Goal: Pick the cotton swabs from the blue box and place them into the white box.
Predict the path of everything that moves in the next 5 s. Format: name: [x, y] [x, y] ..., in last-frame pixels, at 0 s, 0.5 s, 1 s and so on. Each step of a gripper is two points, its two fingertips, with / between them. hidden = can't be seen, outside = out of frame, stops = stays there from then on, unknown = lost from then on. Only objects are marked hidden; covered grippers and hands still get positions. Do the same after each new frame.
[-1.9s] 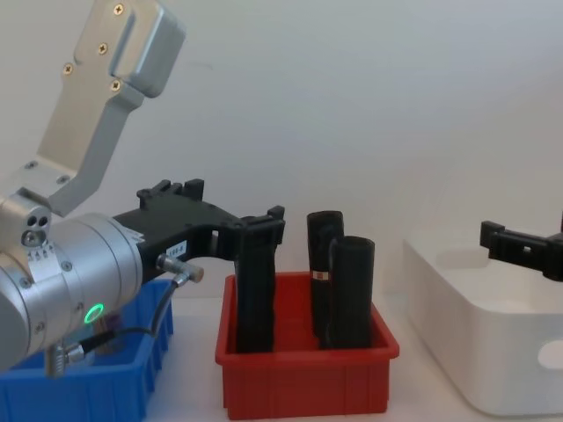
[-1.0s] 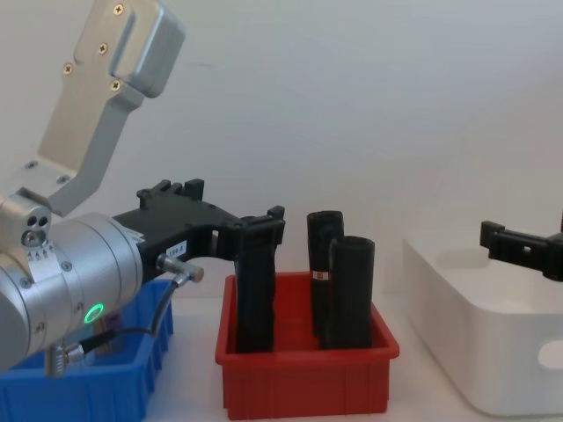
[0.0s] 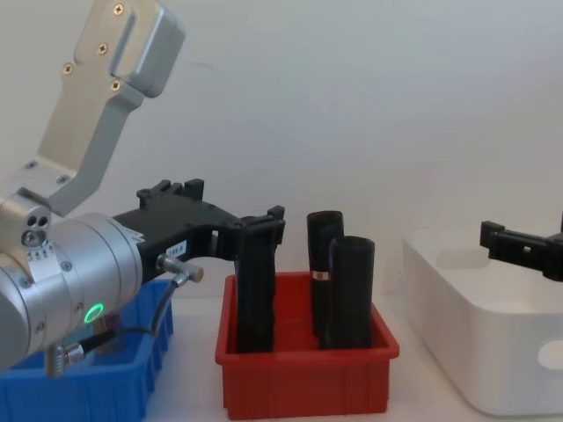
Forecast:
clear swab jar with light blue lid and label: [69, 352] [69, 352] [69, 352] [69, 352] [69, 352] [70, 352] [73, 351] [77, 350] [93, 322] [126, 277] [174, 239]
left gripper: [278, 222]/[196, 193] [255, 226]/[176, 200] [197, 248]/[121, 228] [138, 271]/[66, 256] [111, 296]/[40, 284] [95, 318]/[27, 307] [98, 323]/[38, 314] [100, 329]/[49, 321] [116, 299]/[67, 292] [150, 253]/[101, 245] [197, 211]/[151, 206]

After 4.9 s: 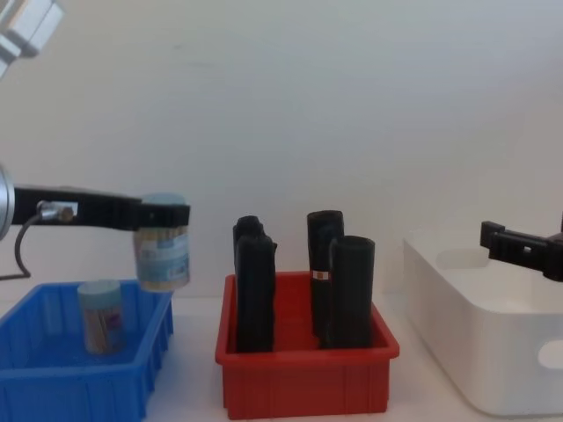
clear swab jar with light blue lid and label: [162, 243] [221, 225] [264, 212] [277, 209] [281, 208] [282, 207] [282, 207] [282, 207] [282, 207] [279, 208] [276, 209]
left gripper: [185, 215]/[139, 210] [245, 192]/[201, 189] [288, 177]/[246, 175] [302, 173]/[260, 172] [307, 172]/[265, 171] [308, 171]/[266, 171] [308, 171]/[266, 171] [308, 171]/[266, 171] [308, 171]/[266, 171] [311, 172]/[260, 169] [313, 172]/[253, 168]
right gripper: [486, 235]/[561, 221] [486, 235]/[561, 221] [483, 237]/[560, 222] [455, 246]/[531, 227] [394, 258]/[465, 231] [333, 263]/[400, 230] [304, 254]/[367, 223] [281, 244]/[341, 215] [259, 239]/[318, 214] [256, 238]/[309, 215] [252, 236]/[300, 216]

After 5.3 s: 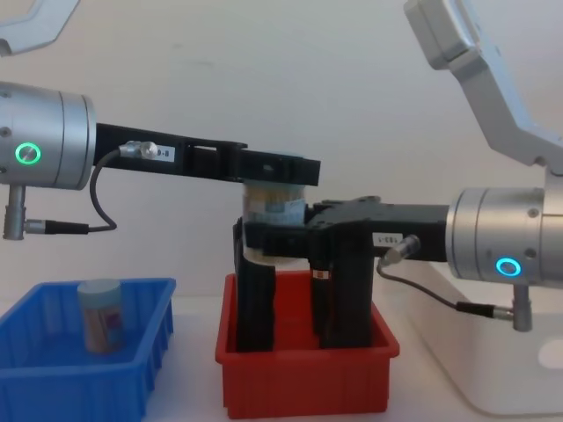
clear swab jar with light blue lid and label: [274, 209] [340, 204] [413, 204] [487, 205] hidden hidden hidden hidden hidden hidden hidden
left gripper: [315, 172]/[250, 167] [315, 172]/[247, 167] [315, 172]/[246, 167] [315, 172]/[246, 167] [315, 172]/[246, 167] [315, 172]/[246, 167] [315, 172]/[246, 167] [315, 172]/[246, 167] [313, 178]/[245, 171] [307, 202]/[242, 186] [297, 217]/[227, 193]
right gripper: [250, 236]/[295, 216] [317, 229]/[363, 213] [388, 226]/[436, 215] [461, 224]/[510, 217] [474, 237]/[529, 231] [473, 253]/[535, 249] [472, 242]/[538, 237] [475, 218]/[541, 212] [476, 215]/[544, 209] [480, 224]/[551, 215] [484, 231]/[558, 220]

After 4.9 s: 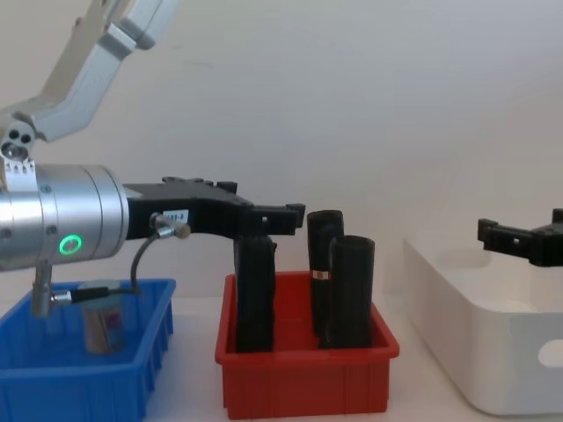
left gripper: [298, 217]/[230, 193] [291, 219]/[218, 193] [285, 220]/[207, 193] [278, 222]/[196, 193] stops
right gripper: [484, 231]/[558, 220] [485, 232]/[559, 220] [486, 234]/[561, 220] [486, 235]/[561, 221] [486, 235]/[561, 221] [478, 239]/[554, 224] [452, 252]/[525, 234] [407, 270]/[473, 247] [362, 291]/[424, 263] [337, 292]/[395, 265] [327, 275]/[377, 255]

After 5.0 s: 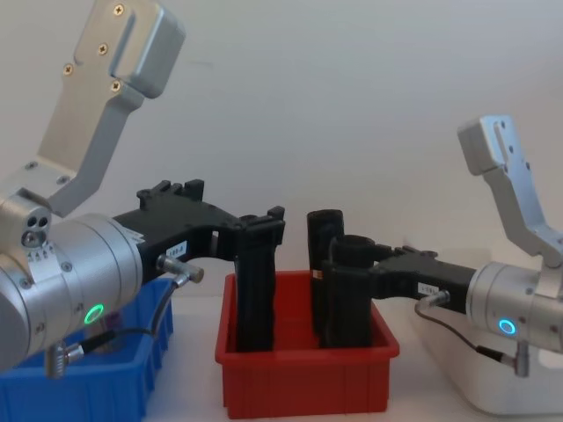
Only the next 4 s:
black folded umbrella: [349, 309] [351, 297] [353, 285] [378, 262] [438, 223] [497, 184] [543, 286] [552, 338] [540, 336]
right gripper: [327, 275]/[377, 255] [333, 258]/[377, 241] [338, 240]/[377, 227] [365, 211]/[404, 202] [425, 166]/[469, 160] [485, 121]/[534, 117] [517, 111]/[560, 108] [526, 113]/[561, 109] [530, 113]/[561, 109]

